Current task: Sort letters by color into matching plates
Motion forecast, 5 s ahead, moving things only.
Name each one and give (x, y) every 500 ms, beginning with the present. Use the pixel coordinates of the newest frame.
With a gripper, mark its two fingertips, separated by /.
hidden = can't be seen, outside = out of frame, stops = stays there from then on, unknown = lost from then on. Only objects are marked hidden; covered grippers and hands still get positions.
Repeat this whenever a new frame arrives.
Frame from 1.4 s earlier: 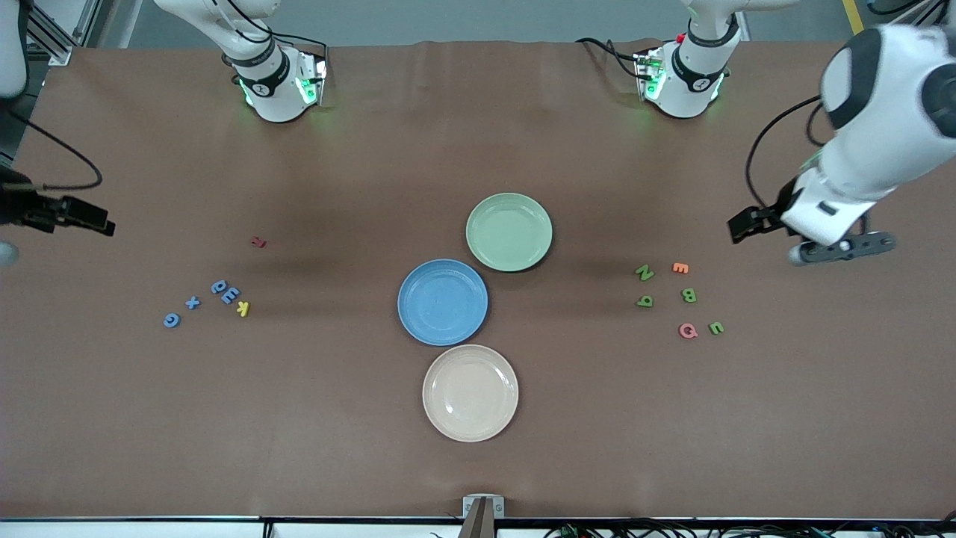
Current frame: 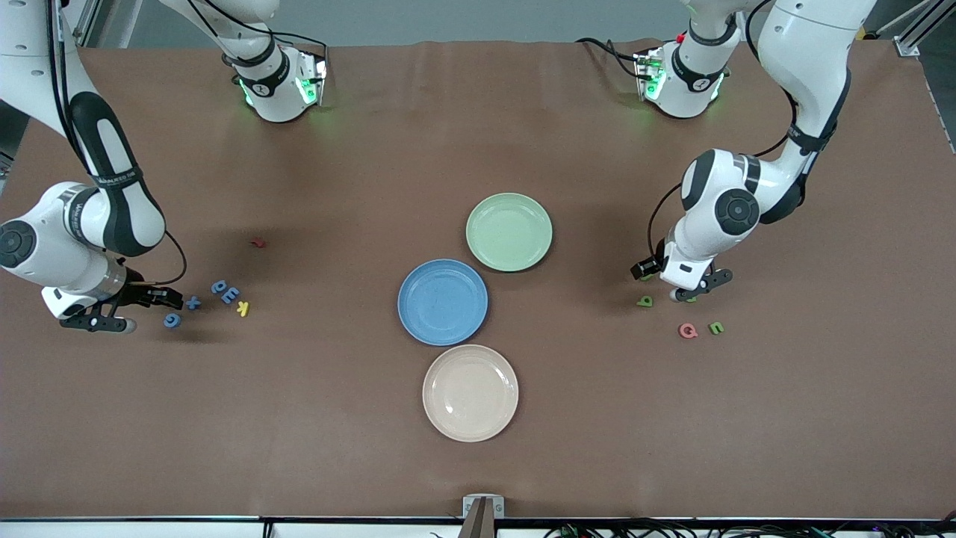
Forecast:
green letter N: (644, 272) (644, 272) (644, 272) hidden hidden hidden (517, 230) stops
blue lowercase letter g: (170, 320) (170, 320) (170, 320) (170, 320) (170, 322) hidden hidden hidden hidden (438, 287) (438, 287)
robot's left gripper: (637, 275)/(663, 264) (634, 275)/(654, 266) (636, 276)/(648, 270) (602, 256)/(615, 250) (537, 231)/(550, 224) (510, 231)/(531, 218) (540, 262)/(573, 241) (613, 292)/(649, 280) (629, 299)/(663, 297) (641, 306)/(669, 309) (635, 304)/(661, 307)
robot's right gripper: (149, 304)/(178, 306) (144, 318)/(171, 321) (152, 320)/(177, 322) (160, 320)/(180, 321) (164, 322)/(178, 323) (164, 326)/(180, 326) (250, 314)/(265, 317) (375, 289)/(389, 294) (430, 276)/(443, 281) (433, 278)/(446, 284) (409, 272)/(443, 286)

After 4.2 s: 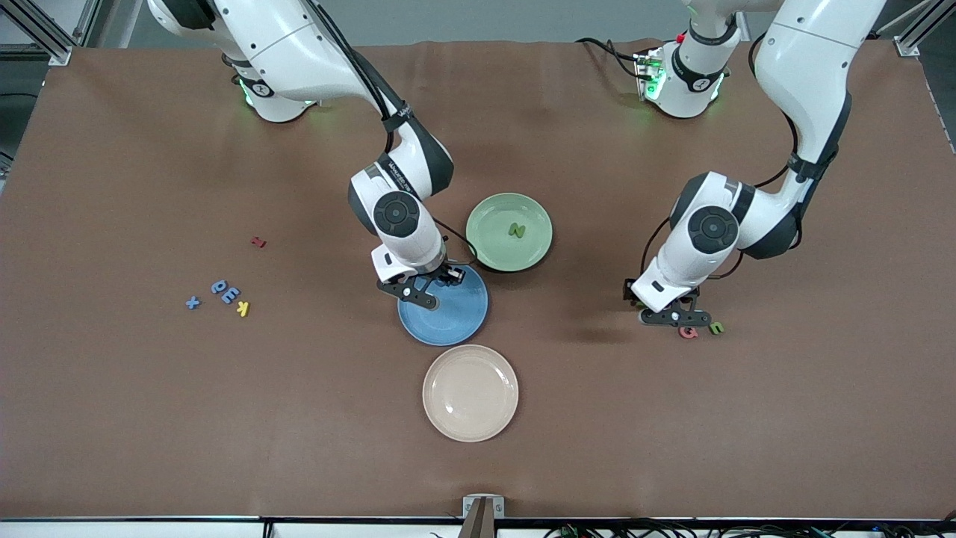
robot's left gripper: (632, 302)/(664, 303) (637, 305)/(665, 308) (635, 304)/(658, 306) (636, 303)/(650, 304) (612, 291)/(627, 291) (556, 267)/(571, 264) (506, 240)/(520, 236) (492, 244)/(511, 237) (536, 277)/(572, 259) (637, 297)/(677, 282) (684, 306)/(720, 296)
robot's right gripper: (435, 276)/(448, 281) (428, 278)/(449, 286) (376, 269)/(415, 284) (219, 268)/(262, 274) (116, 279)/(159, 278) (136, 292)/(176, 291) (160, 299)/(191, 299) (167, 304)/(194, 304) (173, 303)/(199, 303) (179, 304)/(198, 303) (183, 304)/(196, 304)

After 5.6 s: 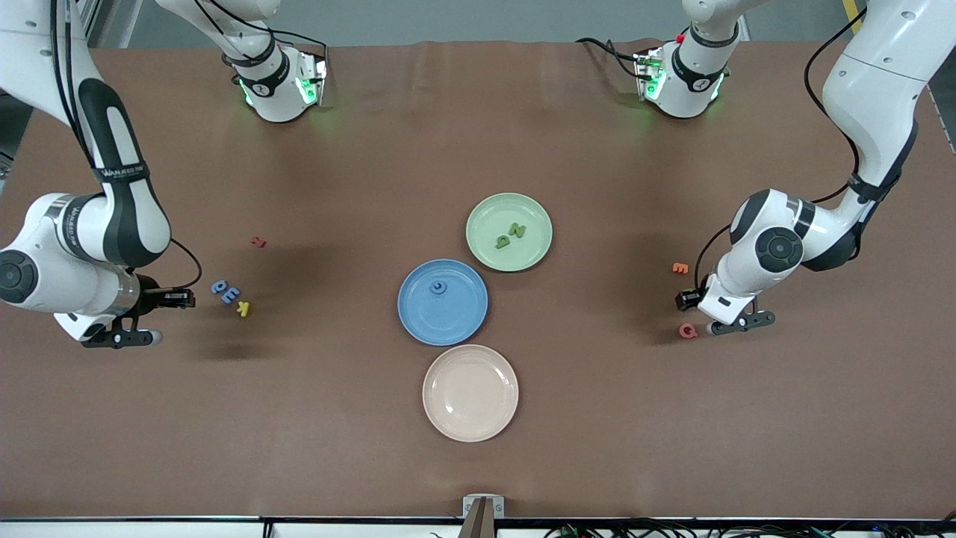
robot's left gripper: (684, 307)/(711, 301) (683, 302)/(709, 297) (686, 296)/(703, 293) (684, 294)/(696, 292) (639, 282)/(652, 279) (569, 256)/(581, 252) (511, 225)/(522, 220) (509, 225)/(520, 221) (510, 230)/(521, 225) (511, 232)/(522, 227) (499, 243)/(526, 229)
robot's right gripper: (177, 304)/(192, 303) (282, 290)/(296, 293) (414, 291)/(426, 297) (449, 299)/(461, 306) (452, 297)/(465, 304) (408, 289)/(444, 306) (282, 290)/(324, 302) (174, 294)/(215, 297) (181, 286)/(217, 287) (185, 288)/(214, 287) (197, 287)/(224, 287)

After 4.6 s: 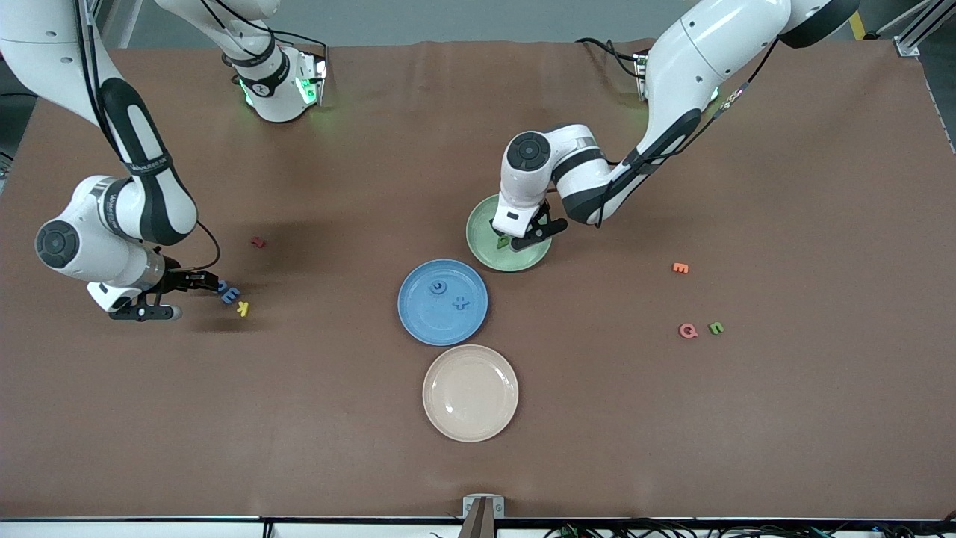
blue letter G: (218, 287) (218, 287) (218, 287) (218, 287) hidden hidden hidden hidden hidden hidden (429, 312)
robot's left gripper: (511, 232)/(522, 227) (498, 245)/(528, 230) (531, 274)/(565, 253) (618, 305)/(656, 286) (694, 319)/(732, 307) (714, 326)/(747, 318) (718, 329)/(747, 322) (711, 332)/(737, 325) (709, 332)/(733, 326) (712, 332)/(726, 328) (715, 332)/(726, 329)
robot's right gripper: (186, 288)/(215, 287) (197, 287)/(225, 287) (204, 287)/(226, 286) (207, 288)/(225, 287) (209, 289)/(223, 288) (202, 296)/(217, 295) (288, 289)/(304, 293) (385, 295)/(399, 301) (415, 305)/(428, 311) (423, 305)/(438, 312) (400, 290)/(436, 307)

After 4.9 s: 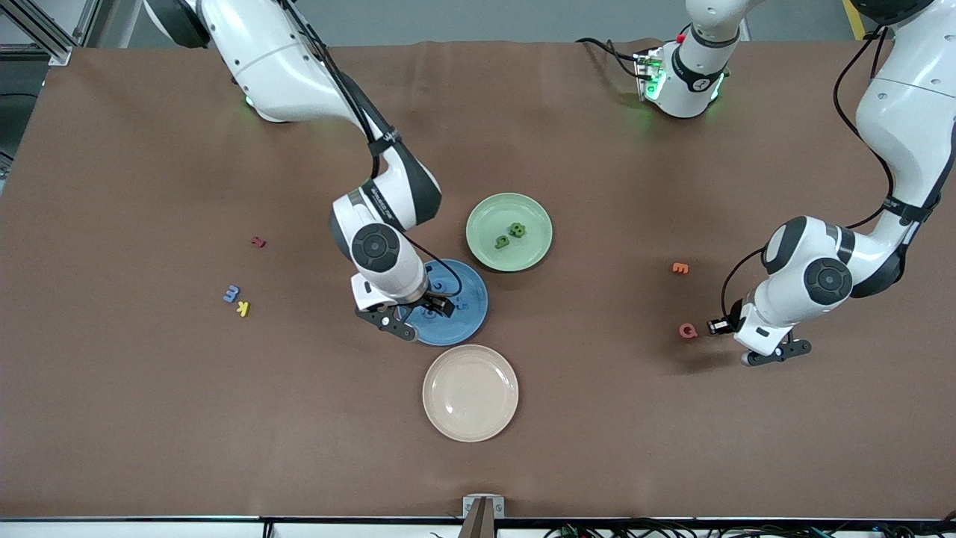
robot's left gripper: (715, 332)/(725, 330) (699, 317)/(710, 314) (638, 295)/(649, 291) (572, 270)/(583, 265) (530, 247)/(540, 243) (517, 233)/(526, 228) (509, 233)/(518, 228) (512, 232)/(521, 228) (509, 234)/(524, 225) (501, 250)/(531, 229) (538, 297)/(570, 272)
robot's right gripper: (407, 294)/(443, 310) (302, 283)/(345, 295) (215, 294)/(260, 298) (186, 302)/(226, 301) (204, 298)/(235, 297) (206, 297)/(234, 297) (216, 292)/(241, 292) (222, 293)/(236, 293) (222, 295)/(233, 295) (230, 294)/(241, 295) (339, 273)/(350, 277)

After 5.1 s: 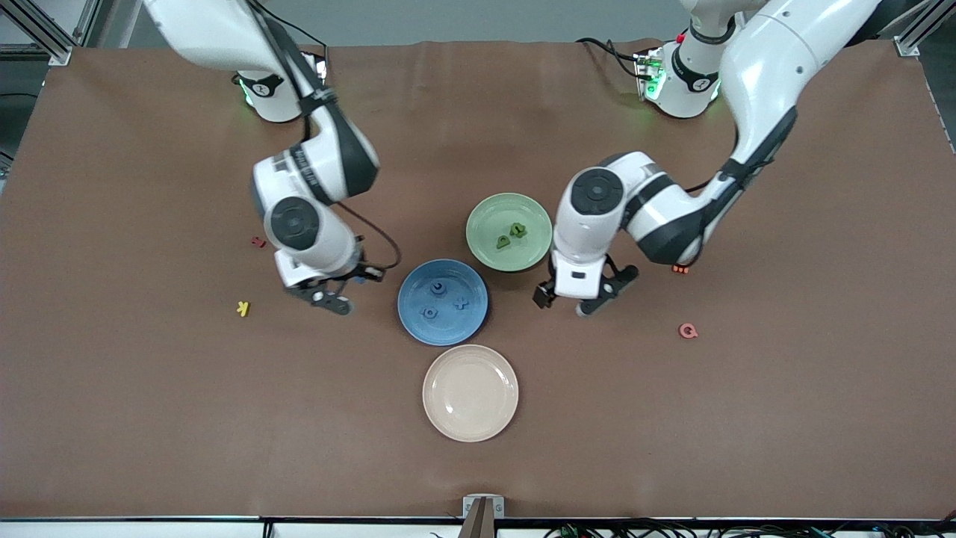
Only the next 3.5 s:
robot's left gripper: (546, 302)/(578, 277) (591, 327)/(626, 304) (643, 343)/(684, 321) (710, 320)/(759, 302) (796, 253)/(855, 241) (819, 197)/(883, 188) (808, 179)/(872, 173) (801, 172)/(865, 167)
robot's right gripper: (354, 270)/(365, 274) (431, 277)/(441, 282) (444, 288)/(454, 294) (445, 285)/(460, 295) (427, 266)/(461, 286) (312, 219)/(358, 238) (124, 205)/(179, 211) (75, 222)/(133, 224)

